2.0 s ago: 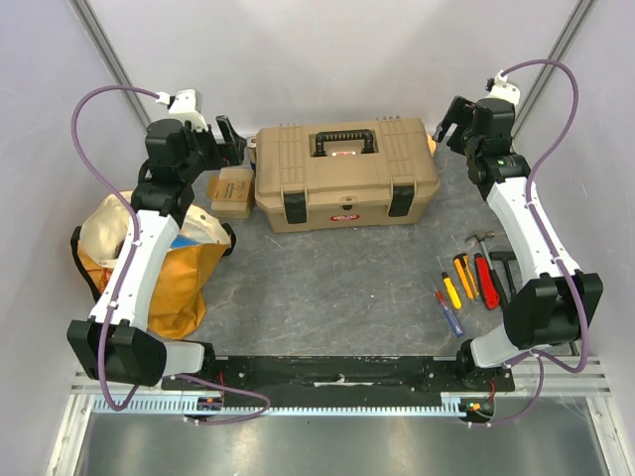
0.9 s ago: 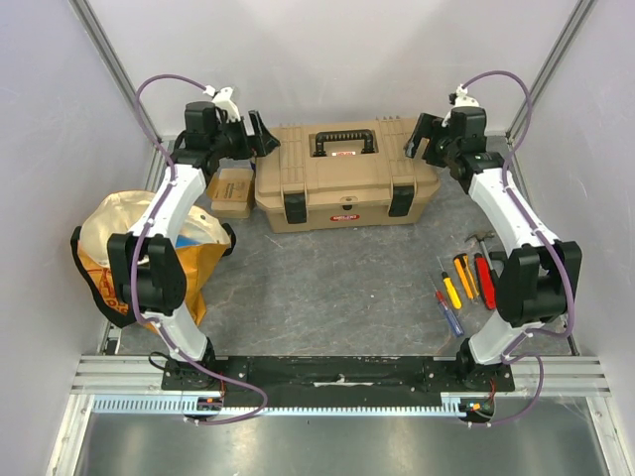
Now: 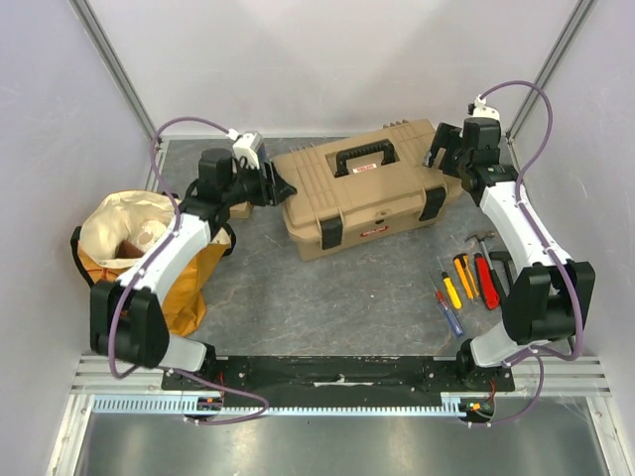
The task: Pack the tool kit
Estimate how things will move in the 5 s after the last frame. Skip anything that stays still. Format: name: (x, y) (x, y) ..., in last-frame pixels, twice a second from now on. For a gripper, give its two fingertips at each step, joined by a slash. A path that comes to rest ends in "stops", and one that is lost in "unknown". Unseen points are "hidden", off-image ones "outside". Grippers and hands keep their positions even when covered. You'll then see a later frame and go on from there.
tan plastic toolbox: (366, 188) (366, 193) (366, 193) (351, 190) (323, 190) (309, 186) stops
robot's left gripper: (284, 188)/(297, 190) (269, 143)/(294, 148) (298, 149)/(316, 153) (292, 158)/(310, 163) (265, 179)/(286, 183) (256, 180)/(281, 182) (253, 153)/(281, 153) (270, 156)/(290, 155) (273, 160)/(290, 159) (272, 165)/(287, 162) (273, 166)/(289, 162)
robot's right gripper: (427, 157)/(458, 165) (431, 155)/(463, 167) (428, 170)/(455, 182) (417, 172)/(427, 178) (380, 150)/(390, 154) (357, 135)/(370, 139) (374, 132)/(398, 144) (392, 152)/(402, 173) (389, 140)/(388, 163) (379, 137)/(376, 158) (376, 138)/(370, 159)

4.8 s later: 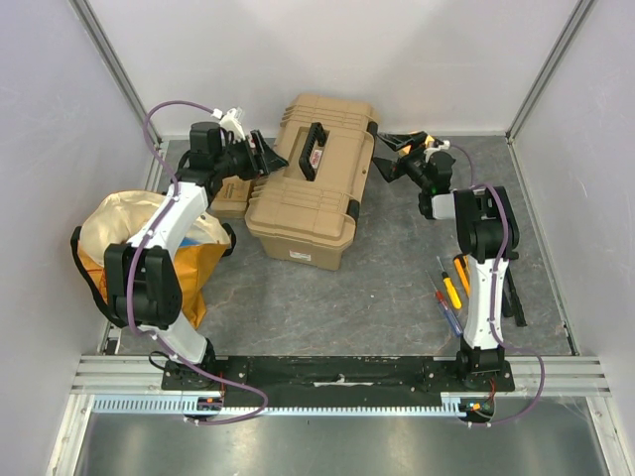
robot's left gripper: (273, 167)/(288, 163) (274, 152)/(290, 145) (280, 142)/(295, 137) (281, 142)/(295, 139) (279, 143)/(292, 139) (275, 142)/(288, 138) stops
robot's right gripper: (377, 137)/(373, 159) (375, 137)/(365, 159) (372, 143)/(365, 157) (372, 147)/(369, 157) (375, 145)/(376, 152) (375, 140)/(383, 152) (369, 138)/(382, 150) (369, 134)/(383, 146) (367, 123)/(383, 137) (363, 118)/(382, 132) (381, 130)/(401, 145)

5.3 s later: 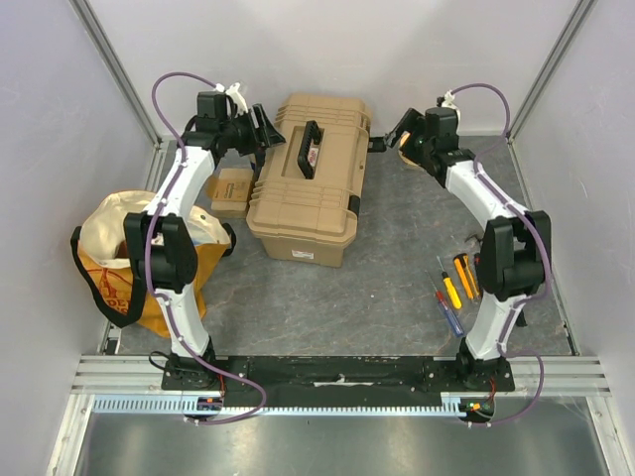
robot's left gripper: (268, 145)/(284, 140) (260, 151)/(279, 146) (256, 188)/(274, 183) (245, 201)/(265, 195) (244, 204)/(263, 199) (251, 207)/(269, 201) (256, 207)/(275, 201) (258, 206)/(277, 200) stops
robot's right gripper: (388, 139)/(411, 154) (369, 176)/(388, 190) (356, 200)/(370, 213) (371, 216)/(380, 230) (381, 215)/(378, 234) (375, 216)/(368, 238) (363, 227)/(358, 252) (358, 212)/(349, 237) (360, 211)/(353, 229) (362, 215)/(360, 222) (368, 207)/(368, 211)

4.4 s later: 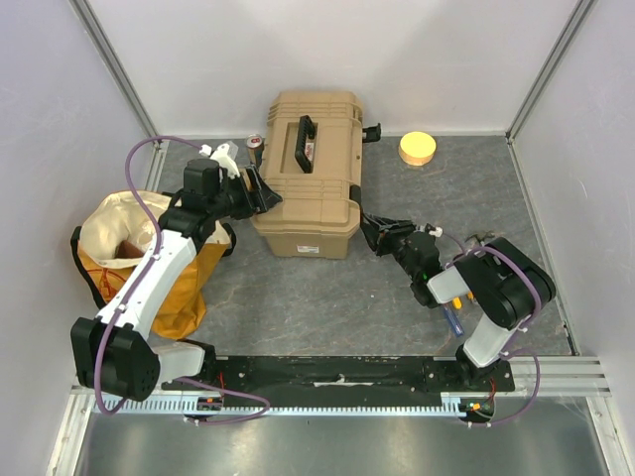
robot's left gripper: (262, 203)/(281, 198) (259, 203)/(279, 198) (257, 202)/(278, 197) (257, 202)/(278, 197) (257, 202)/(277, 197) (255, 184)/(277, 181) (289, 160)/(313, 162) (303, 158)/(309, 159) (301, 153)/(306, 153) (289, 147)/(293, 145) (268, 148)/(272, 145)
robot's right gripper: (362, 215)/(360, 222) (366, 211)/(365, 216) (361, 197)/(368, 213) (349, 193)/(367, 208) (352, 192)/(372, 205) (385, 191)/(411, 205) (393, 202)/(420, 212) (384, 208)/(411, 218) (379, 212)/(407, 221) (367, 209)/(397, 211) (343, 213)/(373, 209)

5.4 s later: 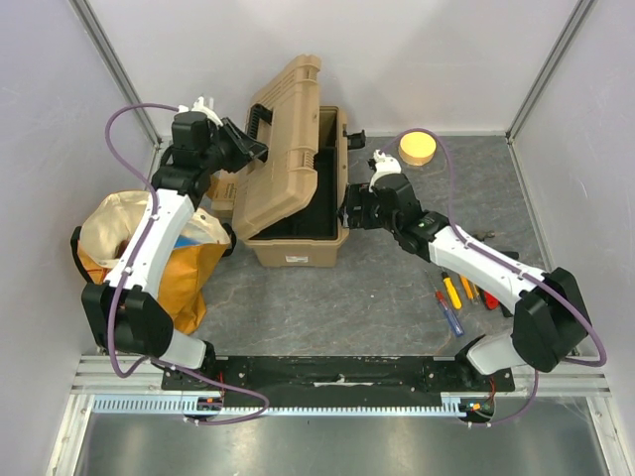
black plastic tool tray: (296, 194) (303, 194) (309, 197) (298, 196) (296, 198) (296, 201) (297, 202) (312, 197) (320, 197) (326, 197) (326, 197)
robot's left gripper: (260, 148)/(263, 145) (250, 147)/(252, 144) (250, 149)/(251, 145) (234, 150)/(235, 147) (236, 147)/(237, 143) (235, 146)/(235, 142) (235, 147)/(236, 143) (239, 150)/(239, 146) (230, 156)/(230, 152) (211, 154)/(211, 143) (184, 159)/(194, 149)
robot's right gripper: (340, 212)/(369, 210) (352, 210)/(379, 212) (390, 212)/(417, 218) (407, 218)/(436, 225) (379, 197)/(411, 201) (343, 216)/(370, 214) (343, 213)/(366, 213) (365, 201)/(385, 204) (366, 201)/(386, 204) (376, 199)/(399, 202) (376, 158)/(408, 160)

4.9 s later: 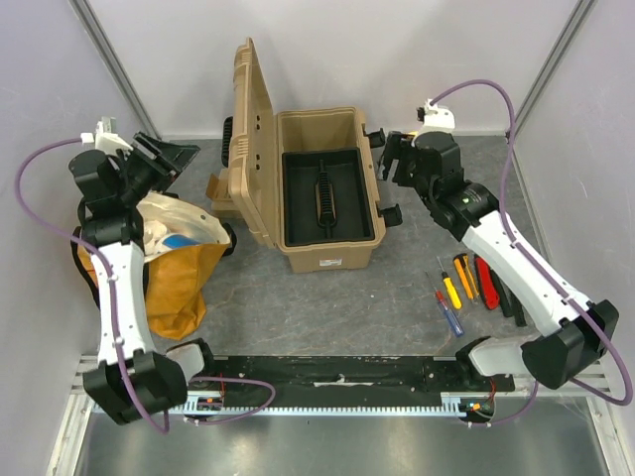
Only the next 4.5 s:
black plastic tool tray: (326, 197) (326, 197) (326, 197) (329, 176) (379, 131) (475, 164) (457, 188) (452, 189) stops
robot's left gripper: (186, 158)/(196, 147) (186, 199)/(200, 191) stops
robot's right gripper: (380, 159)/(411, 162) (322, 196)/(348, 190) (321, 203)/(333, 201) (326, 190)/(336, 188) (377, 133)/(388, 133) (474, 161)/(483, 167) (452, 187)/(459, 192) (443, 188)/(457, 197) (442, 192)/(468, 204) (435, 262)/(458, 272)

